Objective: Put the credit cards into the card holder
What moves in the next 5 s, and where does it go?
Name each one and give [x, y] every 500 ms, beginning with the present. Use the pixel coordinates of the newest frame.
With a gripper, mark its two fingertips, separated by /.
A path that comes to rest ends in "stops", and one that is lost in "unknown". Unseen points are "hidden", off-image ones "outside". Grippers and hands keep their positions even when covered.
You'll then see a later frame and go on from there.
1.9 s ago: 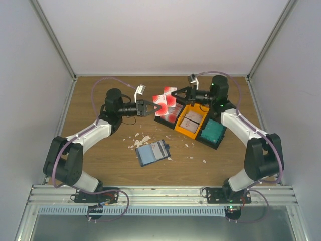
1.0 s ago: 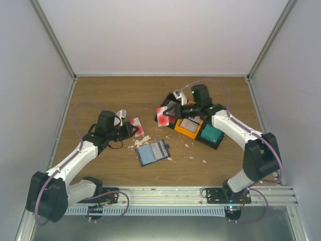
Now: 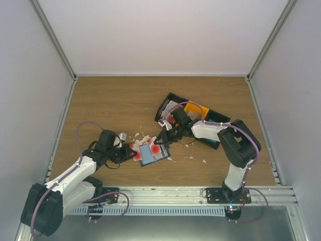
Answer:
red and white credit card: [135, 152] [135, 156] [136, 152] [136, 154] [137, 157] [137, 157] [137, 157] [138, 158] [138, 158] stops
red and white credit card: [154, 146] [155, 149] [156, 149] [156, 150] [155, 151] [153, 152] [151, 153] [152, 153] [151, 154] [153, 156] [154, 158]
blue card holder: [152, 153] [152, 153] [152, 153] [153, 153] [153, 153] [154, 153] [154, 153] [154, 153] [154, 153] [156, 155] [158, 156]
robot's left gripper: [136, 154]/[136, 154] [135, 158]/[136, 158] [135, 159]/[135, 159] [137, 157]/[137, 157] [137, 159]/[137, 159] [137, 159]/[138, 159] [138, 159]/[138, 159] [138, 160]/[138, 160] [138, 161]/[139, 161] [138, 161]/[138, 160] [140, 163]/[140, 162]
robot's right gripper: [155, 143]/[155, 143] [155, 146]/[155, 146] [157, 146]/[157, 146] [156, 147]/[156, 147] [155, 148]/[156, 148] [154, 149]/[154, 149] [151, 150]/[152, 150] [150, 150]/[156, 150] [145, 153]/[153, 151] [148, 153]/[158, 151] [146, 158]/[157, 154]

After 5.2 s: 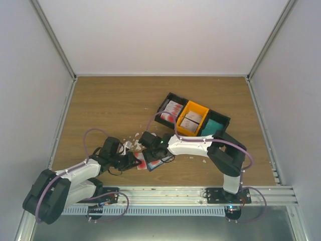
red and white credit card: [140, 161] [140, 158] [140, 156] [140, 150] [132, 137] [128, 134] [136, 138] [141, 141] stops
red and white credit card: [153, 159] [154, 157] [155, 158] [155, 157] hidden hidden [144, 141] [144, 141] [143, 140] [138, 141] [138, 141]
blue card holder: [158, 157] [158, 156] [159, 156] [159, 154] [157, 153] [150, 144] [151, 139] [151, 138] [150, 138] [145, 139] [144, 140]
robot's left gripper: [141, 163]/[141, 163] [140, 160]/[140, 159] [141, 159]/[141, 159] [140, 151]/[141, 151] [132, 138]/[132, 138] [128, 136]/[128, 136] [137, 140]/[138, 140] [142, 145]/[142, 144] [141, 142]/[142, 141] [138, 144]/[138, 143] [141, 143]/[141, 143]
robot's right gripper: [146, 158]/[157, 154] [149, 150]/[162, 146] [144, 159]/[155, 153] [151, 155]/[163, 148] [156, 169]/[167, 161] [146, 155]/[157, 148] [156, 135]/[167, 131] [159, 137]/[166, 135] [159, 139]/[162, 138] [154, 143]/[158, 142] [157, 141]/[163, 140]

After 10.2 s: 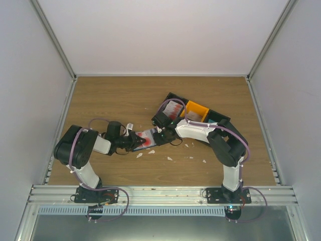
red and white credit card: [144, 140] [147, 139] [143, 141] [139, 143] [137, 144] [136, 144] [135, 145] [138, 144] stops
blue card holder: [144, 140] [144, 140] [140, 142] [136, 144] stops
robot's left gripper: [145, 141]/[145, 141] [147, 141]/[148, 140] [142, 143]/[148, 139] [136, 146]/[143, 141] [133, 149]/[142, 145] [128, 152]/[137, 148] [129, 149]/[134, 146] [132, 146]/[136, 144] [134, 145]/[139, 143] [122, 140]/[131, 137] [122, 147]/[127, 144]
robot's right gripper: [156, 142]/[161, 141] [156, 142]/[161, 141] [155, 142]/[159, 141] [154, 143]/[158, 141] [151, 143]/[157, 141] [150, 142]/[157, 139] [149, 145]/[154, 143] [147, 146]/[151, 145] [147, 145]/[151, 144] [145, 141]/[151, 139] [133, 149]/[136, 147]

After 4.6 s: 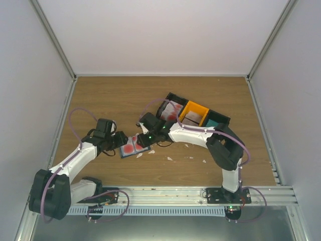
red and white credit card: [139, 143] [139, 144] [139, 144] hidden hidden hidden [148, 142] stops
red and white credit card: [127, 147] [128, 146] [129, 146] [129, 146] [129, 145] [130, 145] [134, 143] stops
blue card holder: [135, 146] [135, 146] [135, 146] [136, 146] [136, 146] [137, 145] [142, 143] stops
robot's left gripper: [119, 142]/[128, 139] [123, 147]/[127, 145] [122, 147]/[127, 144] [123, 148]/[127, 145] [124, 147]/[128, 146] [126, 146]/[129, 144] [131, 144]/[135, 141] [127, 142]/[132, 139] [128, 144]/[133, 141] [129, 144]/[133, 142] [133, 142]/[136, 141]
robot's right gripper: [138, 143]/[144, 140] [134, 148]/[136, 147] [136, 147]/[137, 147] [136, 146]/[137, 145] [135, 146]/[137, 145] [135, 145]/[137, 144] [149, 131]/[153, 129] [138, 142]/[143, 139] stops

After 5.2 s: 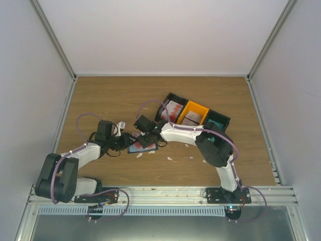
black and orange card bins: [192, 120] [192, 120] [192, 120] [191, 120] [183, 116] [174, 112] [173, 111] stops
robot's left gripper: [134, 142]/[138, 140] [142, 144]/[147, 142] [140, 134]/[147, 132] [138, 132]/[145, 131] [137, 135]/[145, 133] [140, 135]/[148, 133] [153, 135]/[159, 132] [167, 133]/[172, 130] [174, 131]/[178, 130] stops
robot's right gripper: [143, 141]/[146, 139] [160, 125]/[165, 124] [193, 120]/[199, 120] [205, 129]/[208, 130] [195, 125]/[198, 125] [184, 118]/[188, 118] [188, 122]/[191, 121] [185, 126]/[191, 123] [183, 127]/[188, 124] stops

